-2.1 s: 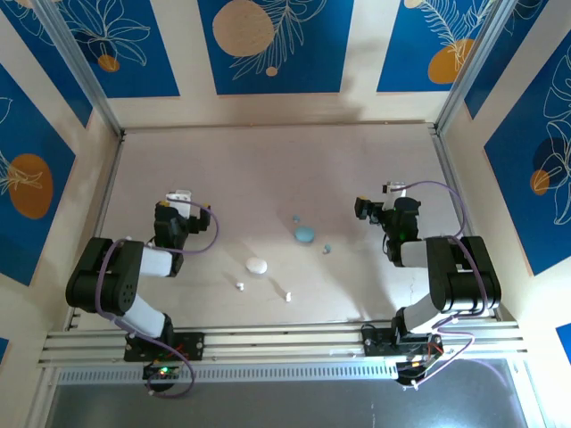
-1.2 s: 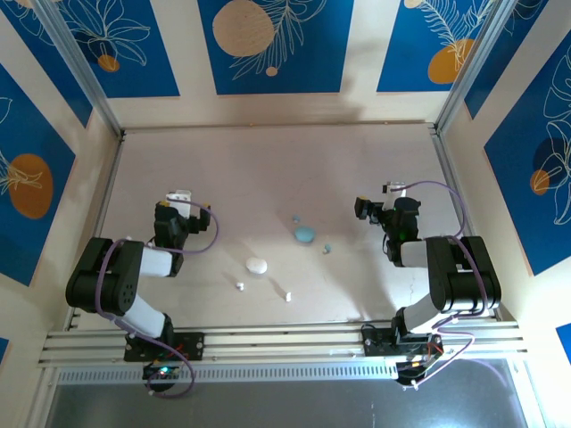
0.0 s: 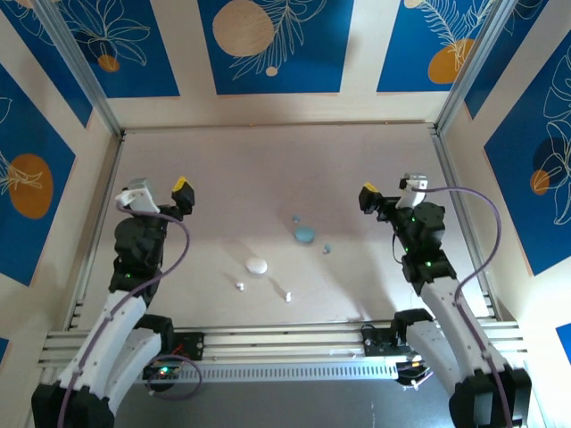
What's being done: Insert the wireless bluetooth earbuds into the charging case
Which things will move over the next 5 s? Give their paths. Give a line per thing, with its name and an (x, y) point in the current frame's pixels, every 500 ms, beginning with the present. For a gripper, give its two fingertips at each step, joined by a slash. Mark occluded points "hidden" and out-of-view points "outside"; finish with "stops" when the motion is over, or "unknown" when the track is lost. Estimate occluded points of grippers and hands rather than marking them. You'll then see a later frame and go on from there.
robot's left gripper: (148, 183)/(182, 178) (179, 199)/(204, 196) (184, 219)/(207, 212) (184, 227)/(207, 216) (181, 227)/(204, 215) stops
robot's right gripper: (368, 184)/(400, 184) (366, 203)/(392, 211) (319, 220)/(341, 223) (275, 235)/(296, 228) (247, 257)/(264, 245) (247, 269)/(262, 257) (250, 274)/(263, 264) (254, 273)/(267, 261) (249, 272)/(262, 260) stops

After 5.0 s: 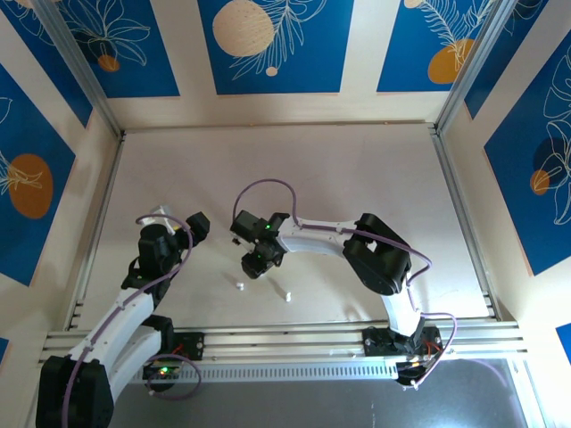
white charging case: (256, 266) (264, 253) (266, 244) (263, 240) (260, 237) (258, 237) (257, 237) (256, 241) (254, 248) (248, 251) (246, 254)
robot's left gripper: (179, 228)/(202, 215) (198, 227)/(218, 216) (231, 227)/(239, 223) (243, 240)/(250, 235) (244, 235)/(250, 232) (244, 237)/(250, 234) (241, 242)/(248, 238) (234, 239)/(240, 237) (238, 242)/(238, 242) (243, 245)/(243, 245) (243, 247)/(243, 247)
robot's right gripper: (253, 271)/(263, 263) (259, 256)/(270, 251) (262, 236)/(272, 236) (255, 234)/(264, 236) (255, 235)/(264, 237) (253, 235)/(261, 238) (256, 236)/(264, 239) (256, 236)/(264, 239) (254, 245)/(262, 249) (244, 246)/(252, 250) (241, 247)/(251, 253)

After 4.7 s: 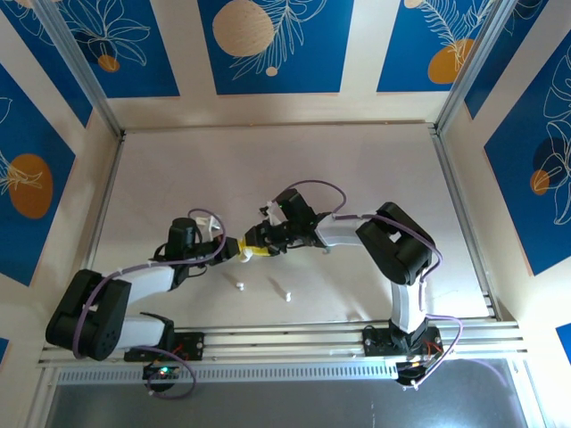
robot's left gripper: (243, 246)/(243, 246) (243, 248)/(243, 248) (245, 249)/(245, 249) (247, 248)/(247, 248) (249, 246)/(251, 245) (215, 238)/(236, 233) (206, 242)/(228, 235) stops
robot's right gripper: (243, 246)/(251, 250) (241, 247)/(251, 253) (243, 249)/(256, 256) (244, 247)/(261, 255) (243, 249)/(261, 254) (247, 268)/(266, 265) (255, 267)/(273, 261) (259, 261)/(277, 255) (260, 254)/(278, 249) (256, 260)/(274, 254) (262, 260)/(279, 254)

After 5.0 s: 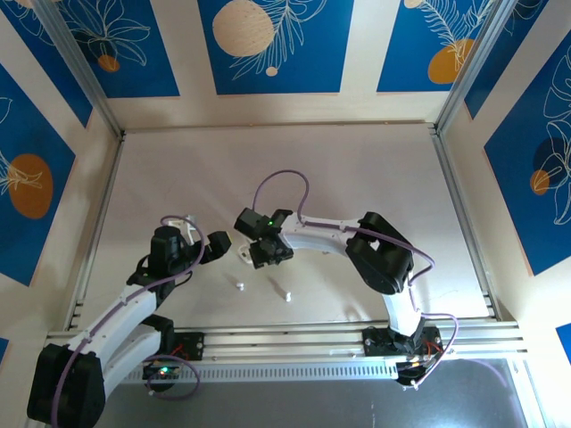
robot's left gripper: (206, 245)/(228, 237) (206, 245)/(228, 237) (207, 245)/(228, 237) (211, 233)/(228, 235) (218, 238)/(236, 239) stops
robot's right gripper: (262, 260)/(280, 254) (265, 249)/(283, 244) (264, 245)/(282, 239) (269, 256)/(287, 251) (290, 289)/(306, 286) (287, 290)/(299, 287) (287, 291)/(299, 287) (290, 291)/(303, 288) (287, 292)/(299, 288) (293, 293)/(305, 289) (296, 295)/(308, 291)

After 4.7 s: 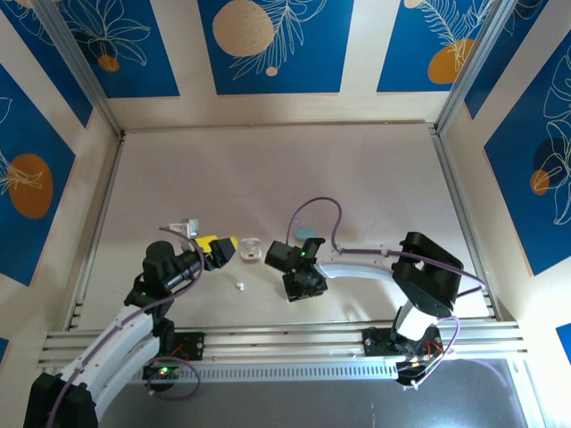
robot's left gripper: (217, 237)/(235, 238) (216, 238)/(234, 238) (214, 239)/(233, 238) (214, 239)/(233, 239) (214, 239)/(233, 239) (214, 239)/(233, 238) (214, 239)/(233, 238) (214, 239)/(233, 238) (221, 241)/(240, 243) (249, 248)/(268, 259) (276, 269)/(283, 274)
robot's right gripper: (296, 294)/(309, 291) (296, 299)/(300, 298) (287, 305)/(292, 302) (279, 302)/(285, 299) (278, 292)/(285, 290) (274, 297)/(282, 293) (280, 299)/(287, 295) (283, 292)/(291, 289) (292, 281)/(302, 280) (304, 282)/(313, 284) (300, 283)/(308, 286)

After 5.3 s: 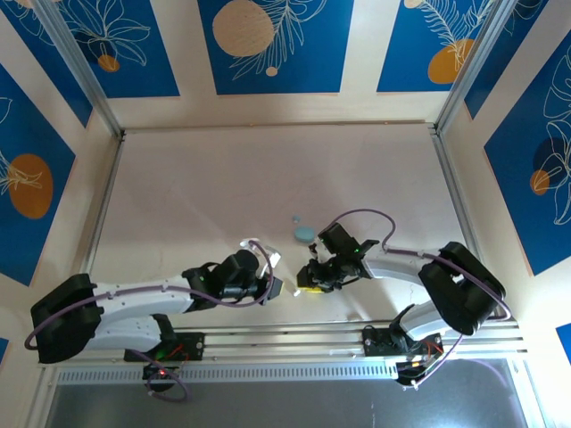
robot's left gripper: (279, 282)/(282, 284) (277, 282)/(280, 283) (277, 280)/(280, 282) (276, 279)/(279, 281) (276, 280)/(279, 281) (275, 278)/(278, 279) (267, 273)/(271, 275) (255, 257)/(260, 260) stops
robot's right gripper: (298, 285)/(306, 288) (294, 284)/(302, 287) (290, 286)/(298, 288) (290, 288)/(297, 290) (290, 289)/(296, 290) (291, 289)/(295, 290) (296, 284)/(300, 284) (290, 274)/(294, 274) (290, 272)/(301, 273) (286, 275)/(302, 276) (283, 282)/(299, 283)

